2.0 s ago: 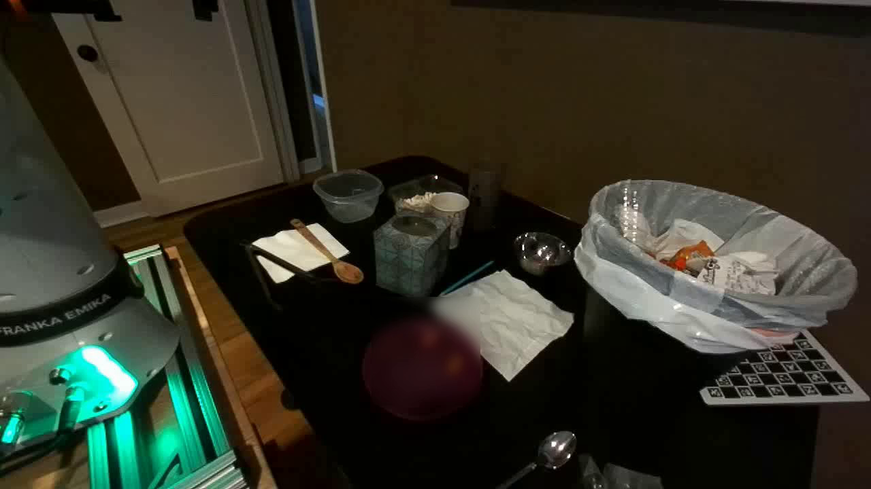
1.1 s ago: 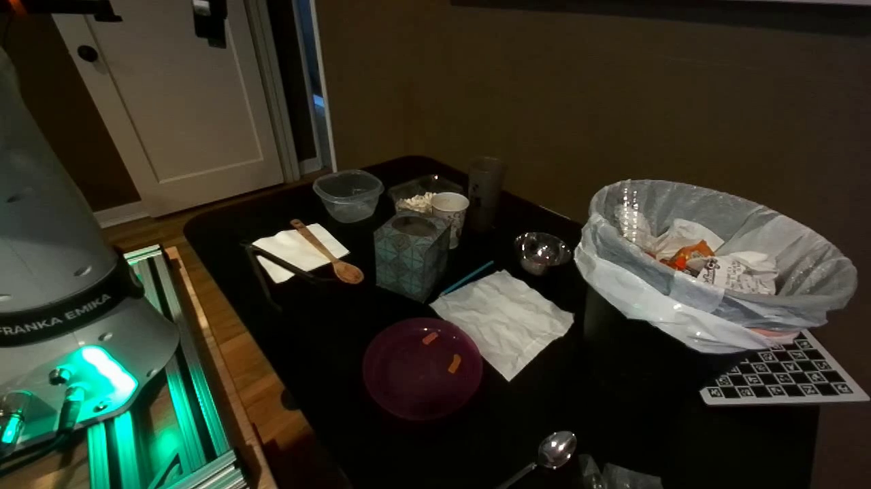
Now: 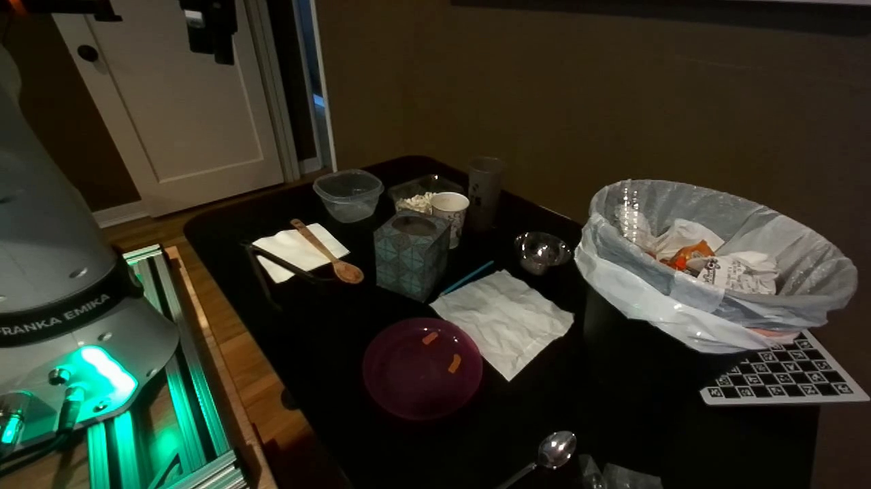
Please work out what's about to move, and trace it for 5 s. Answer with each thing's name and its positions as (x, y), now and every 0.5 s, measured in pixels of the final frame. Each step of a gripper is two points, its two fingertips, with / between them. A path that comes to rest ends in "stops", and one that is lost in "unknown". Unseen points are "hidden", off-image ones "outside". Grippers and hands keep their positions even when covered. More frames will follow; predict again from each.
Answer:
gripper: (209, 54)/(229, 65) (209, 82)/(235, 90) (270, 148)/(278, 137) (329, 187)/(312, 159) (334, 181)/(314, 155) (412, 134)/(374, 134) (415, 201)/(383, 187) (395, 249)/(369, 227) (436, 222)/(400, 205) (444, 246)/(408, 218) (423, 283)/(389, 250)

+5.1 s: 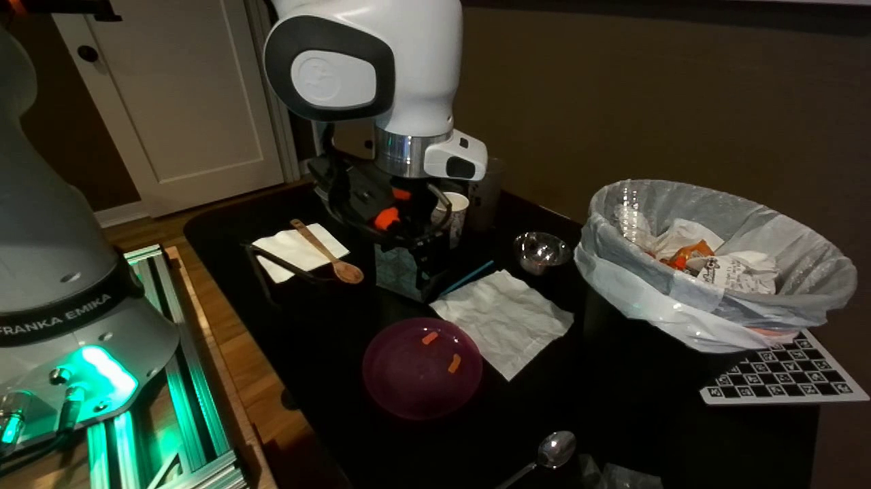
red-orange gummy candy: (430, 338) (430, 338) hidden hidden hidden hidden hidden hidden hidden (450, 346) (450, 346)
gripper: (423, 284)/(389, 251) (423, 283)/(390, 250) (413, 315)/(380, 279) (424, 352)/(391, 315) (424, 356)/(392, 323) (442, 362)/(410, 330) (452, 357)/(421, 327) (446, 355)/(431, 339) (445, 348)/(440, 343) (462, 325)/(454, 319) (476, 307)/(467, 300)

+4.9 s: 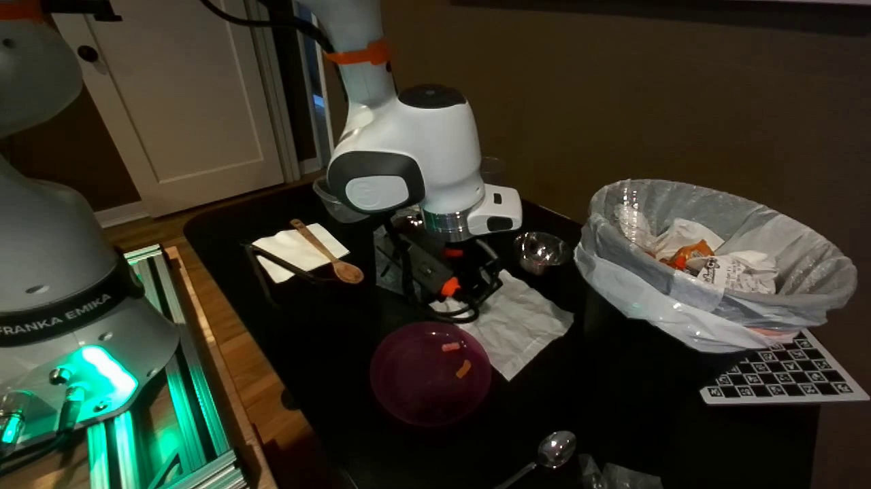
red-orange gummy candy: (450, 346) (450, 346) hidden hidden hidden hidden hidden hidden hidden hidden (513, 327)
gripper: (477, 305)/(469, 299) (461, 327)/(454, 321) (448, 346)/(443, 339) (444, 349)/(435, 338) (448, 352)/(438, 339) (450, 349)/(443, 339) (451, 343)/(448, 339) (459, 332)/(457, 329) (480, 303)/(477, 300) (499, 290)/(491, 284) (508, 302)/(483, 281)

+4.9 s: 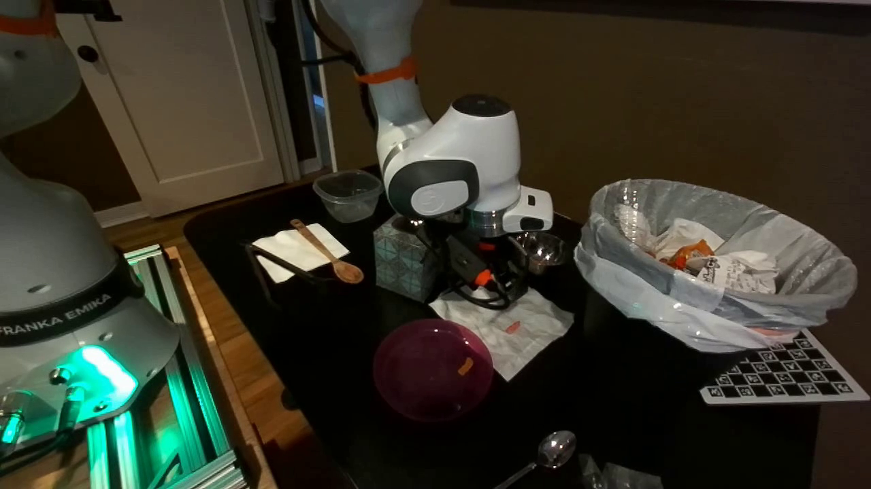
gripper: (509, 300)/(486, 281) (506, 304)/(476, 276) (491, 299)/(455, 270) (461, 324)/(419, 292) (460, 348)/(414, 319) (461, 351)/(416, 322) (465, 358)/(421, 329) (472, 366)/(428, 338) (474, 372)/(436, 347) (475, 372)/(443, 351) (474, 363)/(455, 351)

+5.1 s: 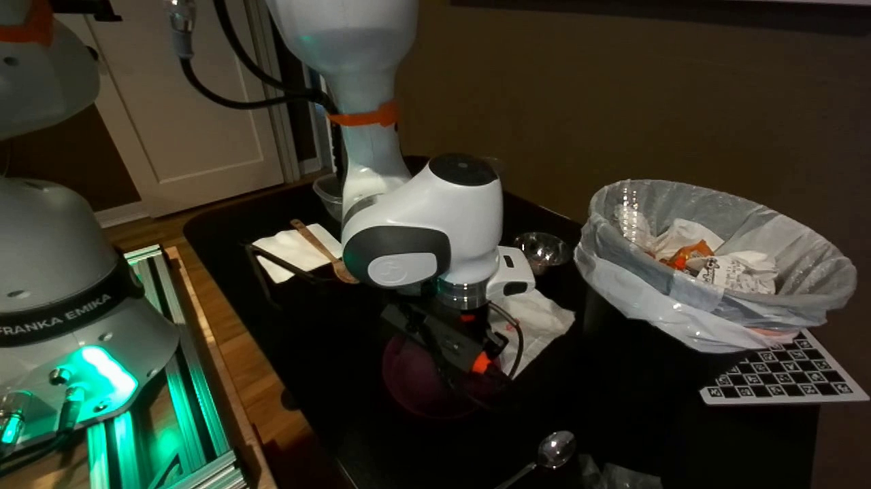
gripper: (474, 362)/(456, 351) (469, 355)/(461, 350) (470, 352)/(459, 345) (468, 349)/(462, 345) (467, 346)/(464, 344) (473, 336)/(470, 334) (488, 315)/(484, 313) (510, 292)/(502, 289) (517, 294)/(486, 283) (524, 304)/(482, 287) (530, 315)/(487, 301)

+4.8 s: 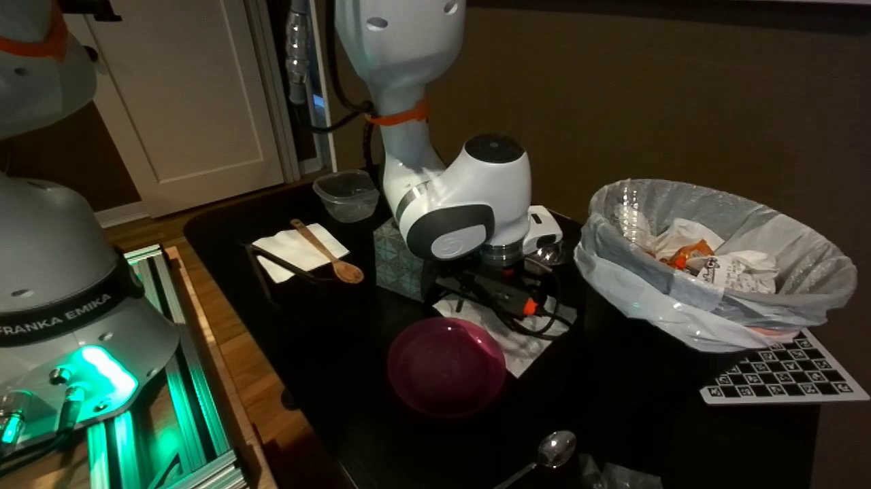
gripper: (525, 311)/(483, 295) (535, 319)/(493, 305) (532, 321)/(492, 303) (536, 315)/(498, 295) (544, 308)/(507, 287) (552, 311)/(517, 287) (555, 321)/(523, 294) (554, 319)/(532, 300) (553, 311)/(542, 302) (555, 302)/(543, 293) (541, 297)/(515, 275)

